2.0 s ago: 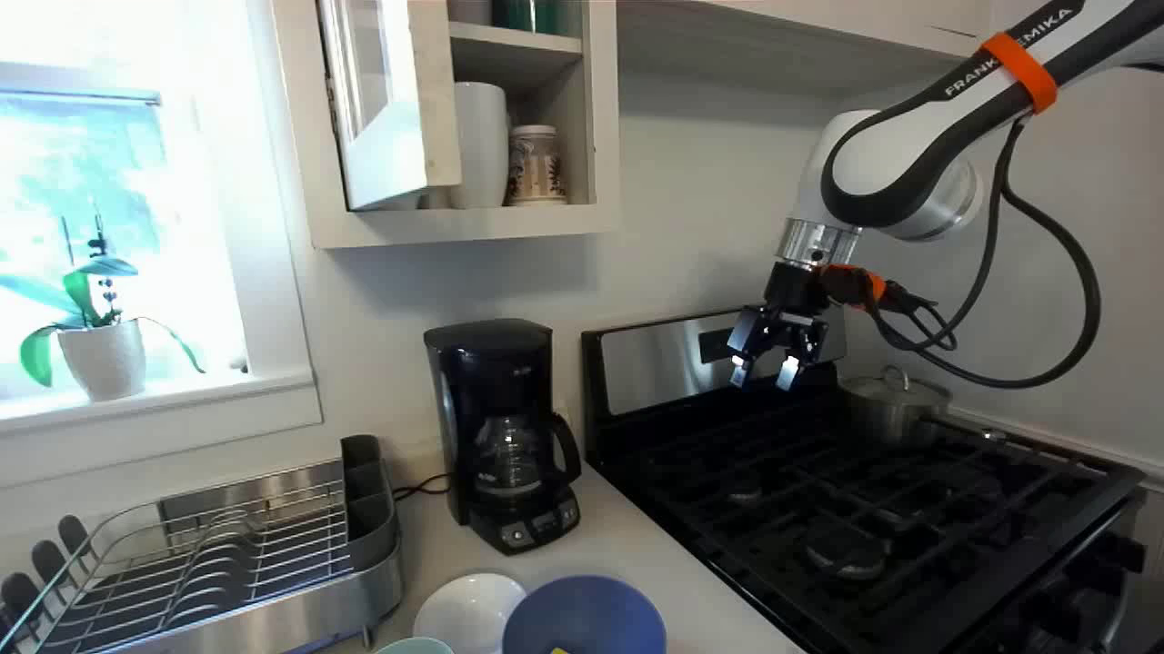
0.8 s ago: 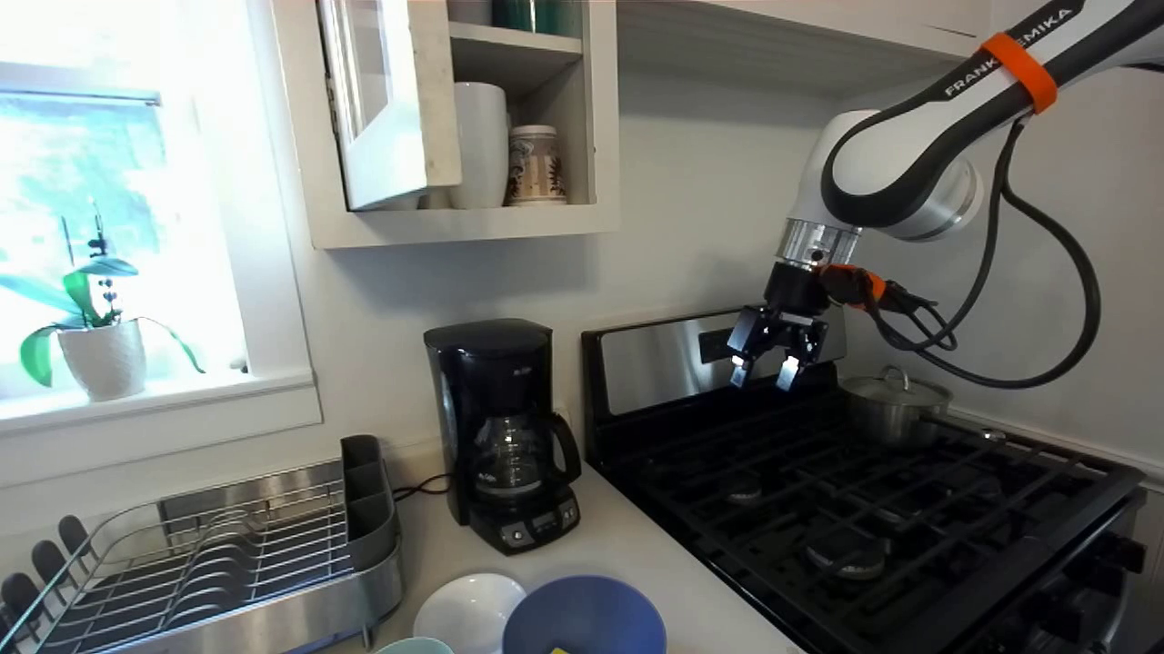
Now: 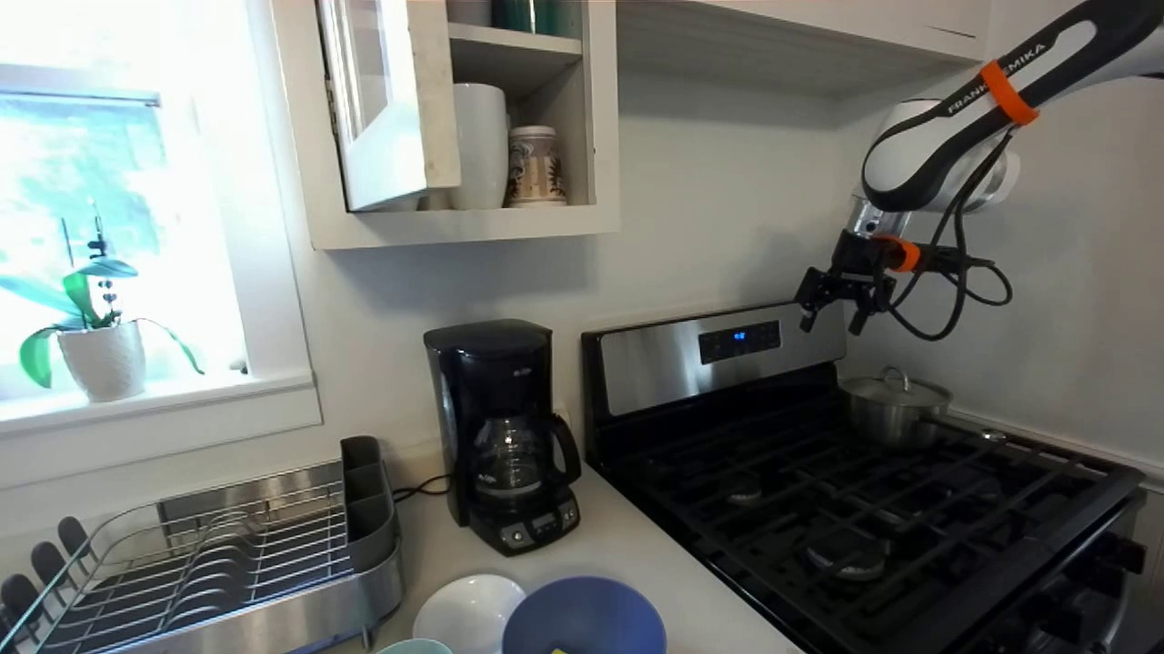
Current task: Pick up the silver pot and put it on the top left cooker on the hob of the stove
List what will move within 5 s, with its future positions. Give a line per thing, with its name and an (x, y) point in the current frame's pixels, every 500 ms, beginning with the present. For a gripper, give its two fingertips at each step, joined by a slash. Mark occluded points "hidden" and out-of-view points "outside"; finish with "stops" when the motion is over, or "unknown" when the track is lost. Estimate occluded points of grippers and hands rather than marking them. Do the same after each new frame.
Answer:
gripper: (851, 333)/(806, 330) (915, 342)/(864, 338) (951, 381)/(896, 378) (973, 390)/(917, 388) (973, 391)/(916, 389) (975, 403)/(919, 401) (981, 413)/(926, 412) (975, 422)/(923, 422) (958, 426)/(925, 427) (937, 426)/(918, 426) (932, 424)/(913, 424)

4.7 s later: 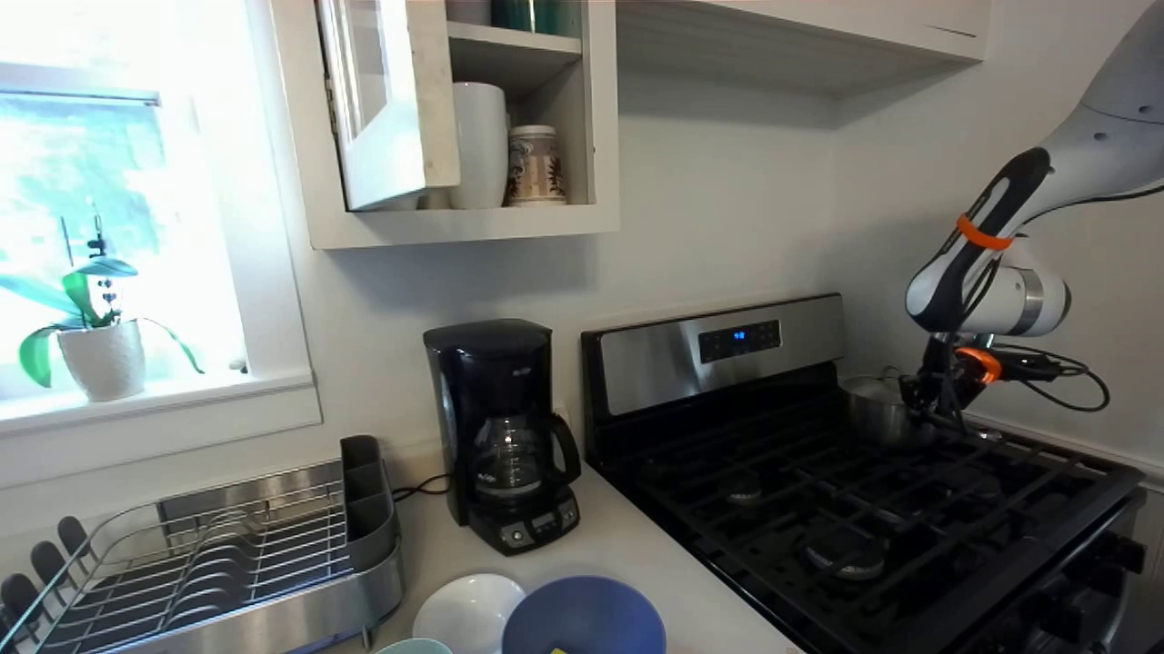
silver pot with lid: (898, 409) (894, 408) (889, 407) (881, 401) (871, 408) (851, 414) (833, 416) (823, 423) (809, 433) (796, 443) (780, 444)
gripper: (933, 425)/(915, 425) (927, 424)/(915, 424) (926, 424)/(913, 424) (912, 419)/(900, 419) (925, 430)/(914, 432) (902, 421)/(894, 424) (887, 426)/(881, 429) (887, 426)/(882, 429) (883, 438)/(879, 442) (851, 448)/(848, 453) (832, 444)/(829, 450)

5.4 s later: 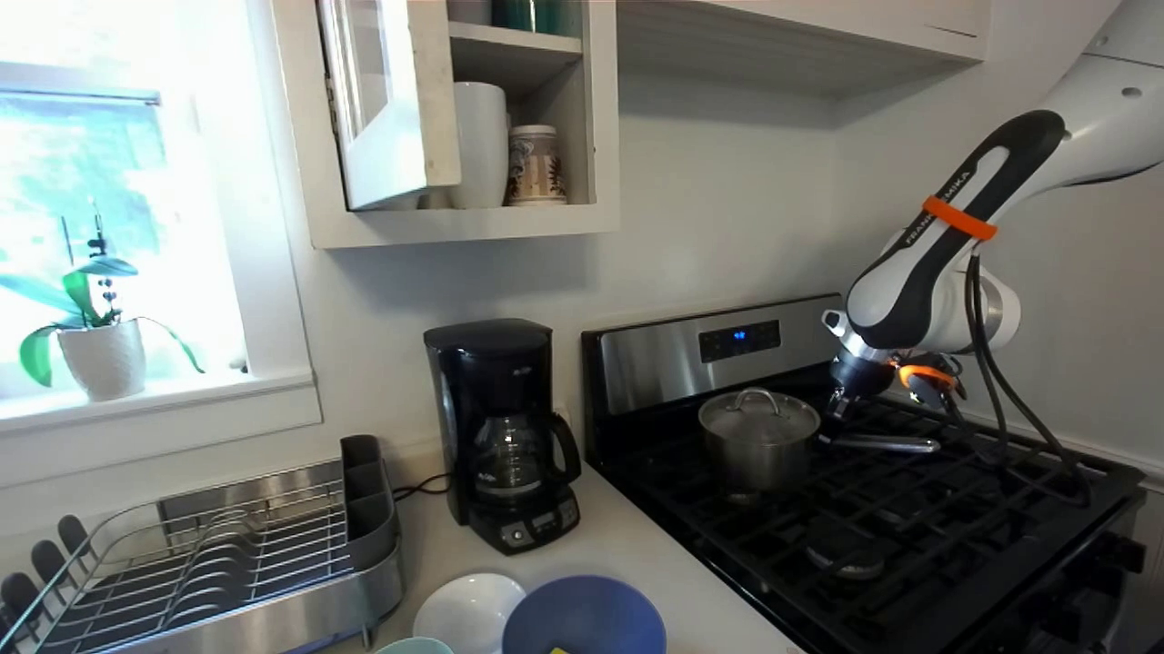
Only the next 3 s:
gripper: (821, 444)/(818, 451) (812, 441)/(808, 447) (806, 443)/(802, 449) (804, 440)/(799, 446) (808, 427)/(793, 440) (832, 416)/(815, 431) (883, 368)/(861, 375)

